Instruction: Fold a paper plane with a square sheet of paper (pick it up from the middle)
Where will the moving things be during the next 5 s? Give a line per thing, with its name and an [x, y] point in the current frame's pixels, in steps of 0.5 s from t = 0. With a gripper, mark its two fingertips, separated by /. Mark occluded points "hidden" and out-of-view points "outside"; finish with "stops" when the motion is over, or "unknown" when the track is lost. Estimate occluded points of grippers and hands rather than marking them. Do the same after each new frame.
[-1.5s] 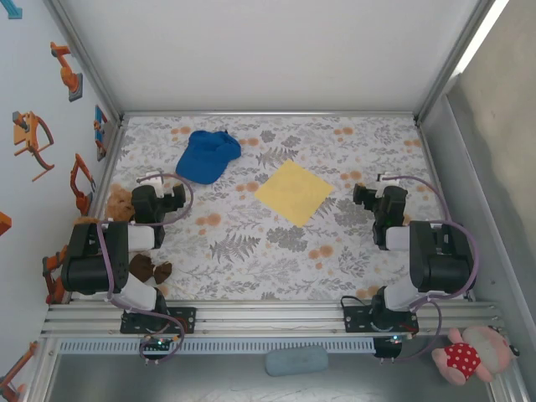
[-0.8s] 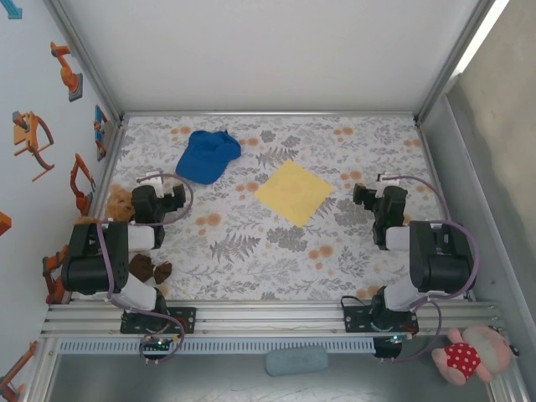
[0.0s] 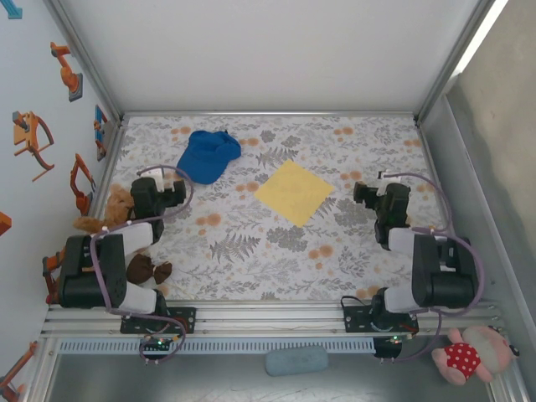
yellow square paper: [294, 193] [294, 193] [294, 193] [294, 193] [294, 193] [294, 193] [296, 208] [290, 228] [284, 234] stops
robot's left gripper: [150, 184]/[178, 182] [158, 167]/[183, 158] [193, 178]/[210, 167] [217, 194]/[231, 186] [231, 201]/[241, 195] [236, 205]/[244, 200] [239, 207]/[245, 202] [251, 229]/[257, 225] [255, 230]/[261, 227] stops
robot's right gripper: [362, 182]/[391, 185] [361, 149]/[388, 159] [315, 170]/[327, 174] [300, 169]/[307, 172] [301, 173]/[307, 175] [306, 177]/[312, 180] [315, 193]/[322, 197] [303, 223]/[308, 228] [298, 203]/[302, 205] [295, 213]/[298, 215] [297, 219]/[301, 220]

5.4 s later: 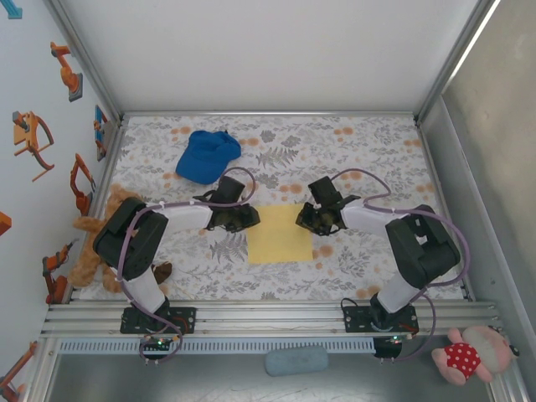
yellow square paper: [279, 233] [278, 233] [278, 231] [276, 229] [273, 228] [271, 227] [265, 227] [264, 228] [263, 229] [256, 210] [252, 193]
robot's left gripper: [252, 223]/[258, 221] [256, 223]/[259, 221] [257, 228]/[259, 227] [257, 227]/[261, 225] [257, 226]/[263, 222] [256, 224]/[266, 215] [256, 224]/[268, 213] [255, 225]/[268, 215] [254, 227]/[262, 223] [248, 205]/[252, 203] [244, 181]/[247, 179]
robot's right gripper: [299, 223]/[304, 225] [300, 221]/[303, 222] [298, 226]/[300, 227] [293, 224]/[295, 225] [285, 224]/[286, 225] [284, 224]/[285, 225] [273, 225]/[275, 226] [272, 225]/[273, 226] [268, 223]/[270, 224] [279, 198]/[288, 202] [270, 183]/[279, 188]

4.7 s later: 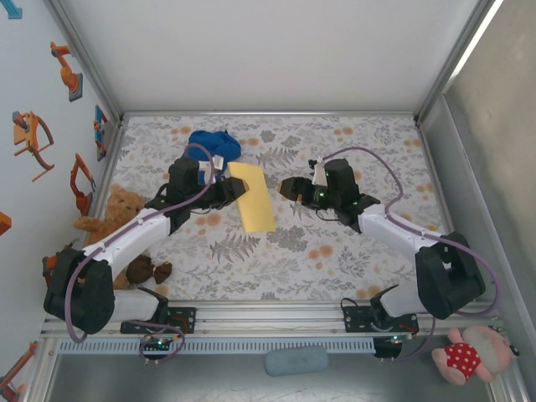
yellow square paper: [252, 197] [252, 190] [252, 185] [252, 188] [257, 192] [267, 199] [277, 206] [270, 207] [273, 209] [275, 210] [276, 212]
robot's left gripper: [245, 191]/[249, 189] [246, 177]/[248, 175] [243, 179]/[244, 177] [242, 183]/[244, 181] [234, 190]/[242, 181] [214, 192]/[231, 183] [215, 207]/[232, 195] [226, 216]/[245, 207] [237, 218]/[254, 209] [253, 213]/[266, 207] [260, 213]/[271, 208]
robot's right gripper: [278, 188]/[290, 194] [265, 181]/[273, 186] [264, 176]/[267, 180] [265, 178]/[267, 180] [272, 182]/[272, 182] [297, 173]/[297, 173] [269, 190]/[269, 190] [265, 195]/[265, 195] [271, 197]/[272, 197] [280, 204]/[280, 205] [283, 205]/[283, 206]

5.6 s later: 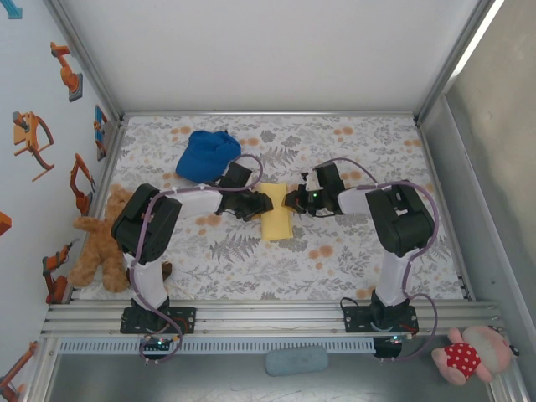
robot's left gripper: [262, 214]/[272, 210] [261, 215]/[270, 211] [261, 217]/[269, 213] [261, 217]/[270, 214] [261, 217]/[271, 214] [261, 217]/[271, 214] [261, 218]/[271, 215] [261, 218]/[271, 215] [261, 217]/[271, 215] [259, 211]/[271, 209] [267, 192]/[274, 190]
robot's right gripper: [282, 204]/[282, 204] [289, 198]/[296, 202] [299, 192]/[307, 194] [298, 194]/[305, 196] [296, 196]/[302, 198] [291, 197]/[296, 199] [285, 204]/[289, 206] [281, 207]/[282, 207] stops

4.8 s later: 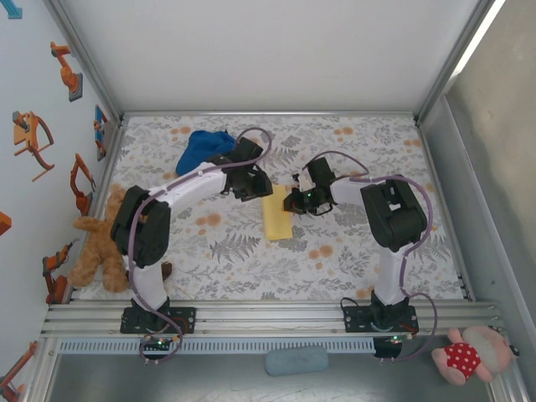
robot's left gripper: [258, 195]/[269, 193] [275, 206]/[276, 206] [275, 212]/[276, 212] [274, 212]/[274, 212] [270, 214]/[270, 214] [253, 208]/[253, 208] [269, 208]/[269, 207] [251, 199]/[252, 199] [270, 198]/[270, 198] [255, 191]/[255, 190] [265, 187]/[265, 186]

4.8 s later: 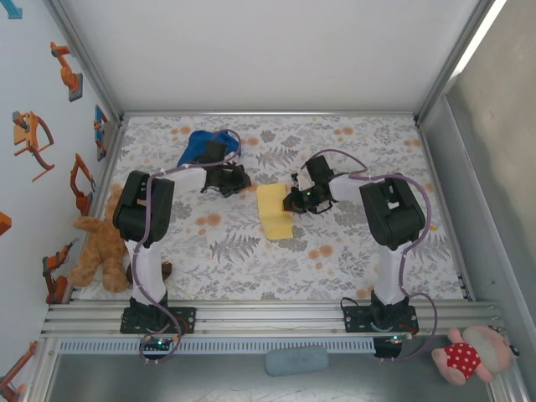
robot's left gripper: [251, 186]/[252, 186] [266, 194]/[266, 194] [255, 180]/[256, 180] [270, 189]/[270, 189] [272, 214]/[273, 214] [269, 221]/[269, 220] [257, 224]/[258, 224] [273, 225]/[274, 225] [259, 234]/[260, 233] [272, 224]/[274, 224] [266, 238]/[268, 237]

